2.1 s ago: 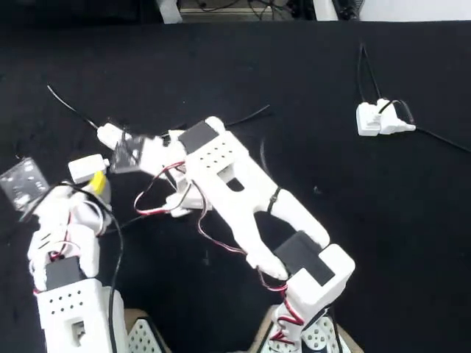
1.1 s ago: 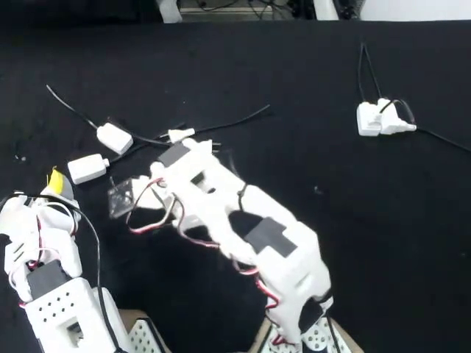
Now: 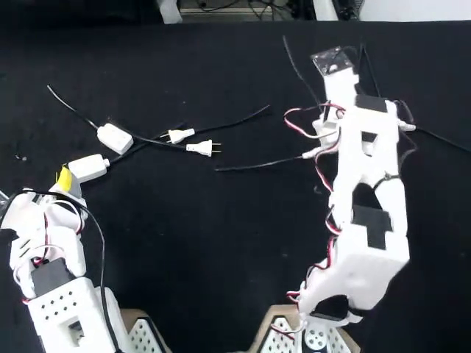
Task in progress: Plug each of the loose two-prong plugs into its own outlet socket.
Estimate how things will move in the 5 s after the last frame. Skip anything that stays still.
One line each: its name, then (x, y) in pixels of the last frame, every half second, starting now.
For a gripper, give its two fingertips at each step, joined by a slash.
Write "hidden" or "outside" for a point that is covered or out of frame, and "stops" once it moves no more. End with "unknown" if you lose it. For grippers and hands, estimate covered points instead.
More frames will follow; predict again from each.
white socket with inserted plug: (326, 140) (334, 123) (333, 128) stops
white outlet socket with black cord: (88, 168) (88, 168) (88, 168) (88, 168) (88, 168) (88, 168) (88, 168) (88, 168) (101, 190) (136, 205) (152, 207)
left gripper: (63, 165)/(69, 171) (63, 165)/(69, 171) (63, 165)/(69, 171) (73, 165)/(78, 171) (97, 164)/(101, 170) (84, 152)/(88, 158) (75, 147)/(90, 150) (62, 151)/(88, 147) (47, 175)/(93, 180) (91, 205)/(127, 213) (112, 202)/(139, 205)
right gripper: (322, 139)/(340, 137) (328, 121)/(348, 122) (319, 109)/(346, 110) (291, 100)/(321, 99) (250, 128)/(275, 121) (234, 163)/(255, 157) (234, 172)/(252, 167) (234, 172)/(252, 167) stops

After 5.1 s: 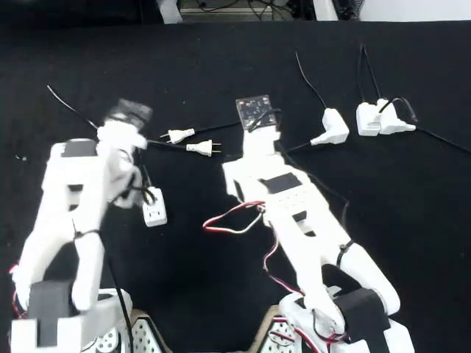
white outlet socket with black cord: (154, 207) (154, 207) (136, 216) (121, 231) (129, 243) (154, 239) (180, 234) (197, 234) (183, 251) (168, 269) (162, 276)
left gripper: (114, 200)/(140, 201) (124, 175)/(162, 172) (140, 189)/(159, 187) (132, 196)/(141, 195) (109, 190)/(116, 190) (124, 185)/(131, 185) (139, 181)/(145, 180) (149, 182)/(154, 181) (137, 207)/(143, 205) (125, 231)/(131, 229) (123, 287)/(135, 285)
right gripper: (238, 171)/(256, 165) (240, 171)/(258, 165) (240, 171)/(258, 165) (240, 171)/(258, 165) (240, 171)/(258, 165) (244, 169)/(262, 164) (248, 168)/(266, 163) stops

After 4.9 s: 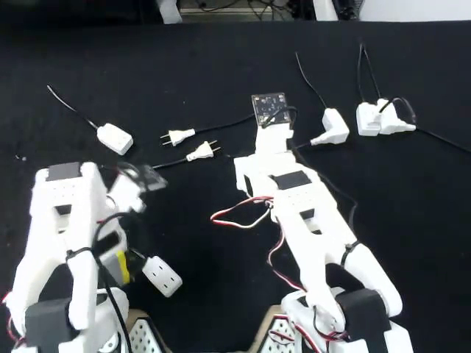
white outlet socket with black cord: (162, 276) (171, 258) (185, 229) (187, 220) (186, 214) stops
white two-prong plug with black cord: (202, 152) (203, 151) (203, 150) (203, 150) (203, 150) (203, 150) (203, 150) (204, 149) (204, 148) (206, 151) (212, 155)
left gripper: (118, 285)/(129, 282) (146, 274)/(159, 273) (167, 244)/(178, 241) (172, 233)/(181, 228) (164, 231)/(172, 227) (149, 190)/(158, 186) (151, 151)/(165, 146) (167, 155)/(183, 153) (173, 154)/(187, 151) (184, 161)/(196, 159) (203, 170)/(213, 167)
right gripper: (252, 167)/(269, 163) (252, 167)/(270, 162) (252, 166)/(270, 162) (252, 166)/(270, 162) (252, 166)/(270, 162) (252, 166)/(270, 162) (252, 166)/(270, 162) (252, 166)/(270, 162) (253, 166)/(270, 162) (265, 162)/(283, 159) (296, 152)/(313, 152)

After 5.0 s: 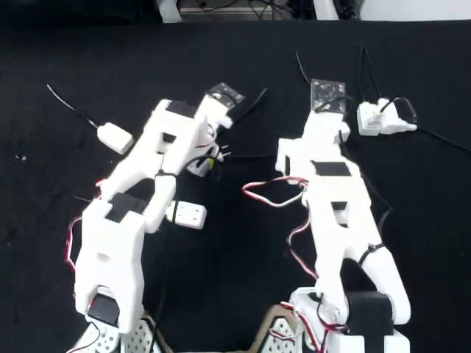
white two-prong plug with black cord: (212, 155) (219, 163) hidden hidden hidden hidden (235, 195) (239, 200) (239, 200) hidden hidden
left gripper: (203, 170)/(213, 167) (211, 182)/(222, 180) (226, 171)/(236, 167) (230, 176)/(240, 172) (233, 182)/(244, 177) (234, 189)/(245, 185) (230, 198)/(242, 195) (223, 199)/(234, 196) (190, 195)/(204, 190) (126, 230)/(152, 221) (85, 252)/(119, 239)
right gripper: (296, 152)/(313, 152) (296, 152)/(313, 152) (296, 152)/(313, 152) (296, 152)/(314, 152) (297, 152)/(315, 152) (299, 152)/(317, 152) (303, 151)/(321, 152) (306, 151)/(323, 152) (299, 159)/(316, 158) (262, 199)/(275, 190) (236, 220)/(248, 201)

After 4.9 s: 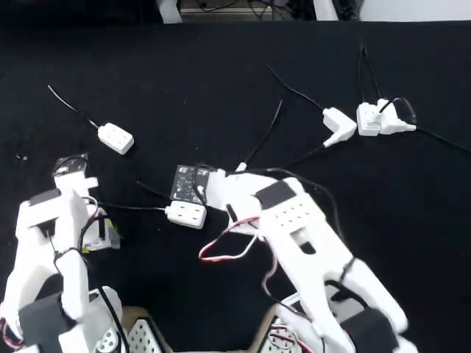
white two-prong plug with black cord: hidden hidden hidden hidden hidden hidden hidden hidden hidden (255, 227) (239, 184)
right gripper: (237, 223)/(249, 206) (231, 208)/(246, 184) (234, 212)/(249, 187) (236, 213)/(249, 191) (237, 213)/(245, 197) (240, 215)/(247, 201) (244, 223)/(253, 207) (246, 226)/(258, 208) (247, 227)/(259, 211) (251, 232)/(260, 219) (235, 191)/(245, 181)

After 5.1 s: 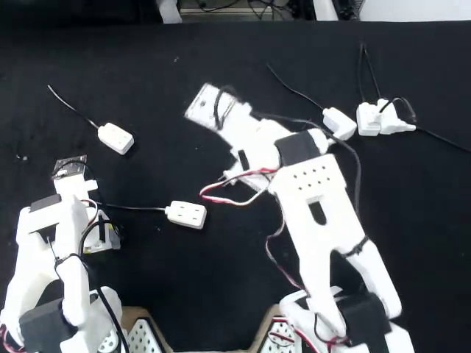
white two-prong plug with black cord: (235, 174) (233, 140) (177, 152) (177, 163) hidden (176, 167) (191, 170) (220, 193) (225, 206) (231, 220) (228, 227)
left gripper: (85, 253)/(119, 238) (121, 212)/(133, 207) (140, 183)/(144, 192) (139, 178)/(143, 188) (140, 190)/(144, 199) (148, 193)/(151, 201) (155, 185)/(159, 194) (148, 182)/(151, 191) stops
right gripper: (231, 180)/(241, 171) (226, 146)/(240, 143) (170, 158)/(185, 156) (170, 175)/(184, 171) (170, 188)/(184, 180) (168, 174)/(183, 170) (183, 178)/(199, 175) (217, 202)/(233, 196) (234, 213)/(252, 205) (252, 225)/(271, 213) (229, 238)/(250, 221)

